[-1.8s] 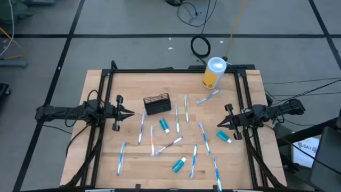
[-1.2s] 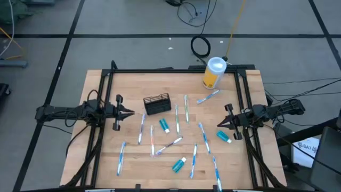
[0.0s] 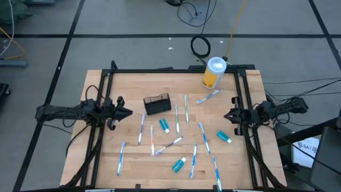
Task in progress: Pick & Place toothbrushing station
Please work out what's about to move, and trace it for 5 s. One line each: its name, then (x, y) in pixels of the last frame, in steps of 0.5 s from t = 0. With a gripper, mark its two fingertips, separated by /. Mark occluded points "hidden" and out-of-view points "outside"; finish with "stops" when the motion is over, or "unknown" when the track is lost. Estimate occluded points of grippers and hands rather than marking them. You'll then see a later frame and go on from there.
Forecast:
blue and white toothbrush: (121, 158) (121, 158) (121, 158) (121, 158) (121, 158) (121, 158) (118, 157) (125, 144) (134, 121) (140, 104) (145, 95)
robot's left gripper: (133, 113)/(132, 114) (136, 110)/(136, 112) (125, 132)/(126, 133) (118, 151)/(119, 152) (117, 149)/(120, 152) (120, 147)/(124, 150) (122, 148)/(122, 148) (132, 141)/(132, 141) (140, 112)/(141, 112) (143, 90)/(143, 90) (145, 87)/(145, 87)
robot's right gripper: (223, 118)/(223, 118) (209, 113)/(209, 113) (201, 108)/(201, 108) (201, 100)/(202, 98) (202, 93)/(204, 90) (202, 92)/(205, 89) (202, 92)/(205, 89) (202, 92)/(205, 89) (202, 92)/(205, 89) (202, 92)/(205, 89) (201, 97)/(202, 93)

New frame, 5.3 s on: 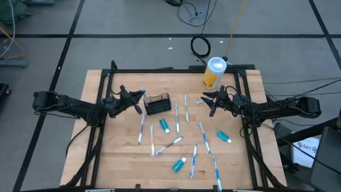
robot's left gripper: (145, 91)/(145, 91) (146, 93)/(147, 95) (143, 87)/(146, 91) (139, 86)/(143, 90) (138, 83)/(142, 87) (145, 96)/(147, 101) (150, 114)/(152, 120) (145, 121)/(148, 124) (143, 120)/(147, 122) (142, 120)/(146, 122) (141, 119)/(143, 120)
robot's right gripper: (201, 97)/(202, 93) (201, 96)/(202, 92) (201, 97)/(202, 93) (195, 109)/(196, 106) (183, 116)/(184, 112) (180, 120)/(181, 116) (175, 119)/(176, 115) stops

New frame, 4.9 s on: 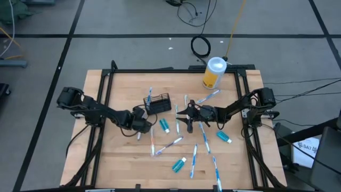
purple and white toothbrush: (142, 126) (141, 121) (140, 115) (144, 109) (150, 102) stops
robot's left gripper: (141, 119)/(144, 120) (139, 119)/(139, 119) (141, 112)/(141, 112) (150, 103)/(150, 103) (159, 97)/(159, 97) (154, 98)/(154, 98) (154, 98)/(155, 98) (152, 97)/(152, 98) (153, 97)/(154, 97) (150, 95)/(153, 97) (146, 95)/(150, 99)

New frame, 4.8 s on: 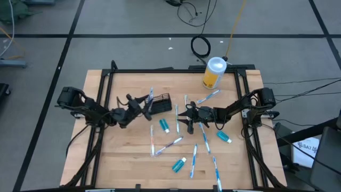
robot's left gripper: (149, 95)/(153, 99) (148, 104)/(151, 110) (151, 104)/(155, 110) (153, 117)/(152, 124) (154, 121)/(154, 127) (157, 123)/(156, 129) (157, 125)/(156, 131) (158, 126)/(157, 131) (163, 129)/(160, 137) (166, 128)/(160, 133) (166, 128)/(160, 132)
robot's right gripper: (177, 120)/(178, 115) (176, 122)/(176, 118) (167, 131)/(167, 123) (166, 133)/(168, 127) (167, 136)/(169, 130) (164, 133)/(167, 127) (167, 130)/(170, 125) (166, 131)/(168, 126) (167, 134)/(169, 128) (174, 136)/(175, 130) (177, 136)/(178, 130)

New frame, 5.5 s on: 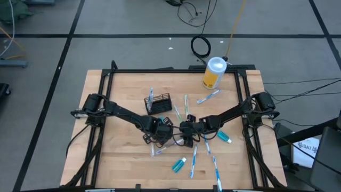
small teal bottle with white cap: (161, 122) (161, 121) (161, 121) (161, 121) (162, 121) (162, 121) (163, 122) (164, 122) (164, 125) (165, 130) (168, 130)
robot's left gripper: (164, 129)/(161, 131) (164, 128)/(161, 130) (164, 128)/(159, 133) (158, 125)/(160, 129) (158, 125)/(162, 129) (156, 122)/(160, 126) (158, 124)/(161, 127) (158, 126)/(161, 129) (160, 129)/(162, 132) (158, 131)/(159, 134) (162, 131)/(163, 134)
robot's right gripper: (180, 137)/(181, 130) (181, 136)/(181, 130) (181, 136)/(181, 130) (180, 136)/(181, 130) (179, 136)/(181, 130) (179, 137)/(180, 130) (179, 137)/(180, 130) (179, 137)/(180, 130) (177, 137)/(177, 130) (171, 146)/(169, 138) (169, 138)/(168, 130)

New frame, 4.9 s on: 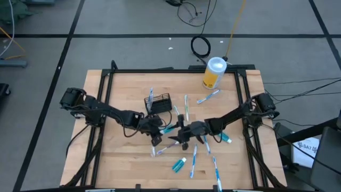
small teal bottle with white cap: (167, 130) (171, 130) (172, 130) (172, 130) (172, 130) (173, 131) (177, 129) (178, 120) (173, 118) (170, 117) (170, 117)
robot's left gripper: (161, 132)/(162, 135) (166, 132)/(167, 135) (166, 131)/(167, 134) (167, 131)/(168, 134) (166, 131)/(168, 134) (167, 128)/(168, 134) (156, 110)/(156, 118) (153, 109)/(153, 116) (161, 112)/(161, 119) (167, 113)/(166, 122) (169, 113)/(169, 121)
robot's right gripper: (168, 138)/(167, 130) (171, 131)/(170, 124) (173, 129)/(172, 126) (173, 129)/(172, 126) (173, 129)/(172, 126) (174, 132)/(173, 130) (175, 129)/(175, 126) (174, 121)/(174, 118) (168, 120)/(168, 117) stops

